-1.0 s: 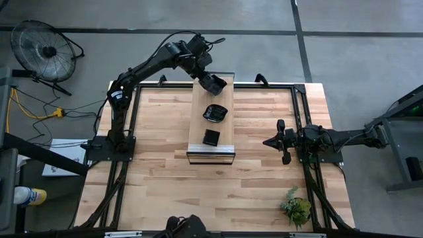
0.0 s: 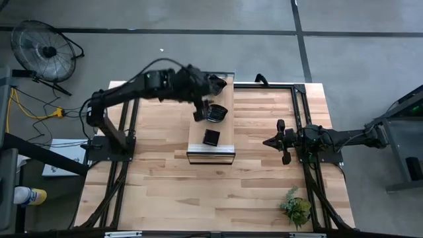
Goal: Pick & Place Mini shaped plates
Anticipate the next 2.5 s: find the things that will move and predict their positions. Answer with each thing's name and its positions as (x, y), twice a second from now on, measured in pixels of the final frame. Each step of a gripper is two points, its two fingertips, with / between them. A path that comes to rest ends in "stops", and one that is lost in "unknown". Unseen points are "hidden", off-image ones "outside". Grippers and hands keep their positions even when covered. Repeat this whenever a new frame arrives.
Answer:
robot's left gripper: (210, 89)/(212, 98) (205, 105)/(206, 114) (174, 130)/(174, 139) (168, 135)/(167, 143) stops

